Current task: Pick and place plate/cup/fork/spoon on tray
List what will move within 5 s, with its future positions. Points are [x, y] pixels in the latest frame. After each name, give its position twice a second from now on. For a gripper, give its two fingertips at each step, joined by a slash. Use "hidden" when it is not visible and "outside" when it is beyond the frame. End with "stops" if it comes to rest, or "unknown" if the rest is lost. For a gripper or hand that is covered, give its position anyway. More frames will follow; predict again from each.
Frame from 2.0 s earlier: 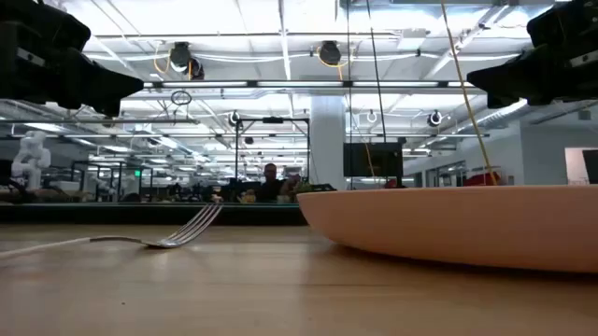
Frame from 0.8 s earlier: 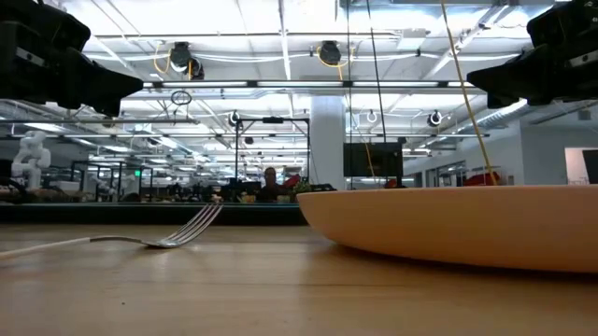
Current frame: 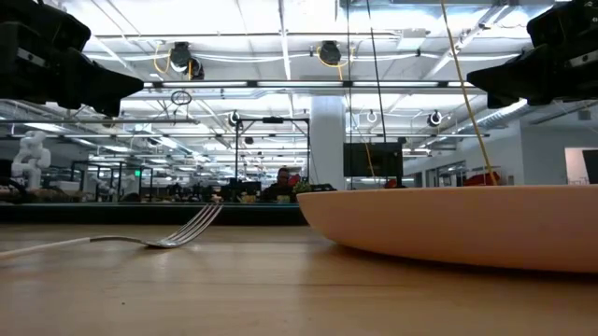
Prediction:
robot's left gripper: [142, 86]/[142, 86] [142, 86]/[142, 86] [142, 86]/[141, 86] [142, 86]/[141, 86] [142, 86]/[142, 86] [142, 86]/[142, 86] outside outside outside outside outside
robot's right gripper: [471, 89]/[471, 89] [471, 89]/[471, 89] [471, 89]/[471, 89] [471, 89]/[471, 89] [471, 89]/[471, 89] [471, 89]/[471, 89] [471, 86]/[471, 86] [471, 86]/[471, 86] [471, 86]/[471, 86] [467, 74]/[467, 74] [461, 69]/[461, 69]

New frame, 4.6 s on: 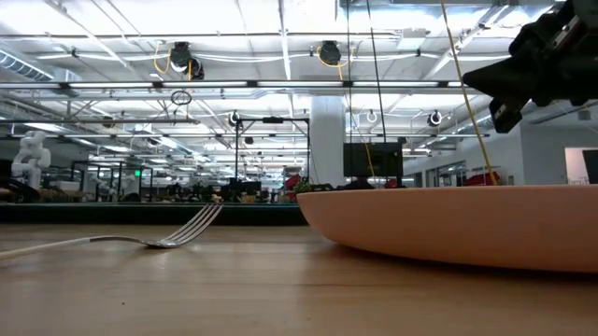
green textured cup: hidden hidden hidden hidden hidden hidden hidden hidden [204, 54] [188, 81] [170, 113]
robot's left gripper: outside outside outside outside outside outside outside outside [183, 3]/[182, 2] [197, 54]/[197, 54] [173, 92]/[173, 92]
robot's right gripper: [465, 75]/[465, 75] [457, 73]/[457, 73] [454, 76]/[454, 76] [455, 72]/[453, 76] [455, 76]/[453, 81] [455, 77]/[454, 82] [455, 78]/[454, 84] [456, 80]/[454, 86] [461, 70]/[457, 79] [462, 96]/[458, 104] [453, 83]/[451, 87]

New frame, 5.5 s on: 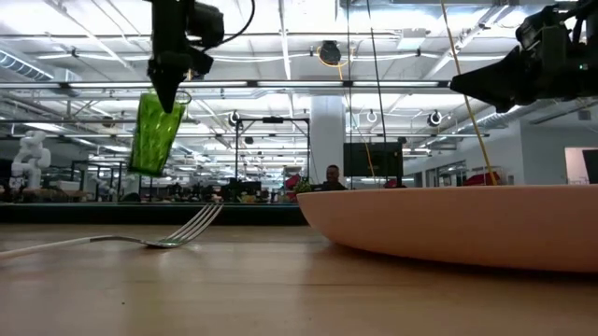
green textured cup: [155, 134] [148, 145] [140, 156] [144, 161] [144, 167] [143, 174] [146, 175] stops
robot's left gripper: [167, 113]/[167, 113] [163, 131]/[163, 131] [155, 136]/[156, 136] [153, 137]/[154, 137] [167, 140]/[168, 140] [157, 155]/[159, 156] [160, 155]/[163, 156] [157, 149]/[164, 151] [156, 110]/[164, 111] [194, 77]/[198, 72] [203, 59]/[202, 49]
robot's right gripper: [454, 88]/[451, 91] [454, 93]/[452, 97] [455, 99]/[453, 103] [455, 103]/[453, 107] [455, 103]/[453, 107] [455, 104]/[453, 108] [455, 104]/[453, 108] [455, 104]/[453, 108] [456, 102]/[454, 107] [468, 89]/[460, 96] outside/[573, 76]

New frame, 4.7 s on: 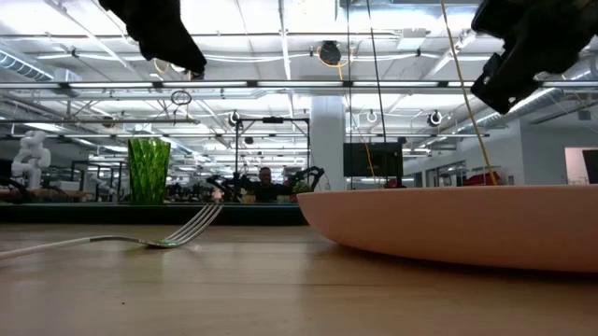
peach plate: [481, 227] [481, 227] [481, 227] [479, 226] [492, 214] [424, 112] [329, 65] [257, 111] [225, 136] [203, 160] [192, 176]
robot's left gripper: [204, 71]/[205, 65] [197, 50]/[194, 37] [209, 33]/[206, 20] [215, 52]/[213, 43] [219, 47]/[216, 37] [219, 46]/[217, 35] [215, 12]/outside outside outside outside outside
robot's right gripper: [504, 80]/[492, 92] outside outside outside outside outside [422, 60]/[422, 60] [314, 135]/[314, 135] [246, 145]/[246, 145] [221, 176]/[221, 176] [220, 175]/[220, 175]

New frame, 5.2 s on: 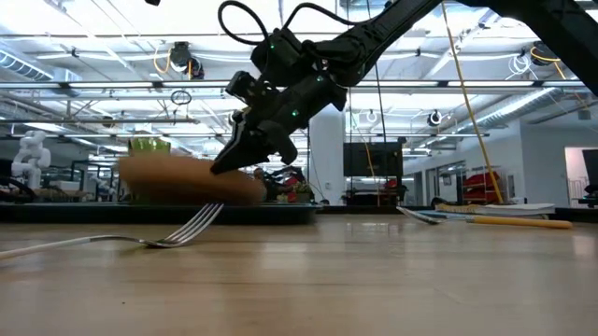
peach plate: [192, 180] [187, 201] [186, 202] [186, 202] [186, 202] [184, 202] [178, 202] stops
robot's left gripper: outside outside outside outside outside outside outside outside [229, 36]/[231, 24] [108, 177]/[92, 170] [128, 246]/[140, 257]
robot's right gripper: [219, 173]/[219, 172] [220, 171]/[219, 168] [274, 185]/[275, 182] [271, 193]/[271, 192] [262, 189]/[262, 189] [267, 203]/[267, 203] [265, 197]/[265, 197] [341, 141]/[341, 141] [418, 89]/[418, 89] [426, 83]/[426, 83] [418, 79]/[418, 79]

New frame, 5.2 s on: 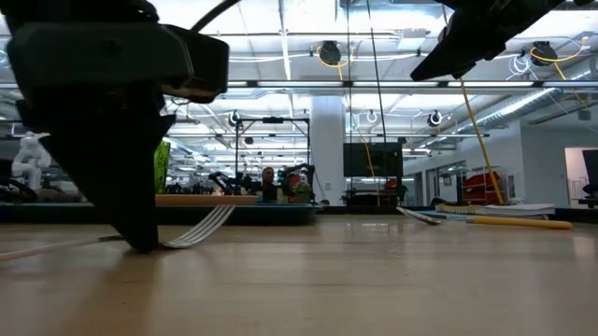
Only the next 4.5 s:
metal fork with peach handle: [106, 239] [162, 194] [260, 92] [330, 36] [346, 44] [353, 48] [364, 53] [375, 61] [374, 60] [369, 59]
robot's left gripper: [149, 246]/[155, 252] [232, 182]/[233, 183] [305, 31]/[306, 30] [345, 8]/[347, 8] [365, 11]/[366, 11] [369, 2]/outside outside [334, 27]/[343, 10] [366, 63]/[374, 46] [373, 58]/[377, 45]
robot's right gripper: [415, 75]/[415, 75] [414, 81]/[414, 81] [386, 80]/[386, 81] [355, 44]/[353, 58] [331, 61]/[331, 74] [331, 70]/[331, 71] [356, 86]/[356, 86] [368, 103]/[368, 103] [367, 109]/[367, 109] [361, 100]/[361, 100]

